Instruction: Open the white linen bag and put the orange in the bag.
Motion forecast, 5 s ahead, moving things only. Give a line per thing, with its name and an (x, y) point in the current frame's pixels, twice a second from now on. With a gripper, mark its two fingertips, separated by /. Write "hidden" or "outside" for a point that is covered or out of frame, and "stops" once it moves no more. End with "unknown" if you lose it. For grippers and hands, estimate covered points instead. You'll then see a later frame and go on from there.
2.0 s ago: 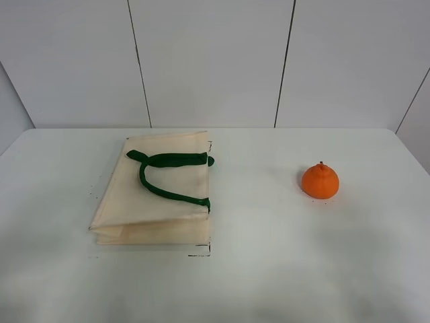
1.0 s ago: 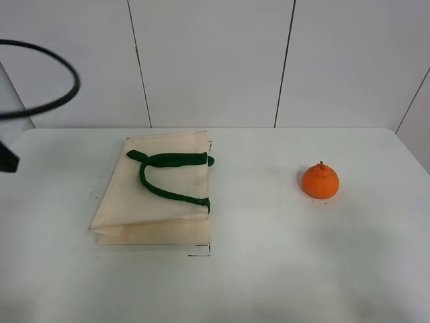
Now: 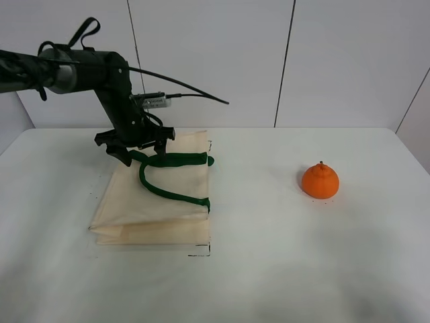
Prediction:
white linen bag with green handles: (157, 190) (157, 190) (157, 189) (157, 187) (155, 179) (154, 170) stops
orange: (320, 181) (320, 181) (320, 181) (320, 181) (320, 181) (320, 181) (320, 181) (320, 181) (307, 168) (242, 113) (200, 124)
left gripper: (128, 166)/(162, 159) (132, 187)/(163, 186) (130, 147)/(151, 147) (129, 106)/(138, 107) (125, 74)/(131, 74) (120, 44)/(127, 45) stops
right gripper: outside outside outside outside outside (361, 161)/(421, 160) (313, 158)/(356, 158) (304, 182)/(340, 179) (298, 170)/(318, 162) (233, 115)/(257, 109) (193, 118)/(222, 115)

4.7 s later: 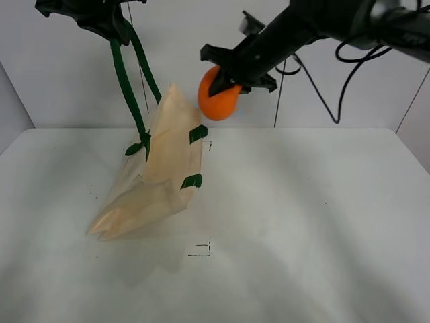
white linen bag with green handles: (154, 170) (158, 171) (162, 172) (161, 173) (161, 173) (161, 173) (161, 173) (161, 173) (161, 177) (162, 184) (161, 186)
orange: (218, 94) (190, 140) (164, 180) (152, 182) (152, 182) (152, 182) (152, 182) (152, 182) (152, 182) hidden hidden
left gripper: (120, 44)/(127, 45) (122, 45)/(128, 45) (123, 45)/(130, 46) (124, 45)/(130, 46) (124, 46)/(130, 47) (124, 48)/(131, 48) (124, 48)/(131, 48) (124, 48)/(131, 48) (134, 62)/(141, 63) (145, 97)/(157, 98) (142, 129)/(165, 131)
right gripper: (210, 96)/(234, 90) (184, 131)/(215, 130) (173, 159)/(209, 160) (243, 150)/(280, 142) (307, 144)/(345, 142) (327, 168)/(367, 167) (378, 232)/(413, 231) (417, 278)/(429, 278) outside outside outside

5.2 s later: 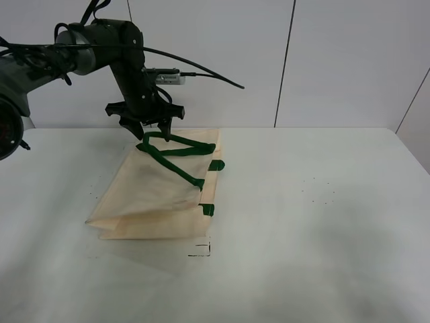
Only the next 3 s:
left gripper: (141, 140)/(167, 141) (101, 138)/(128, 137) (65, 144)/(94, 142) (22, 190)/(55, 187) (0, 214)/(34, 211) outside outside

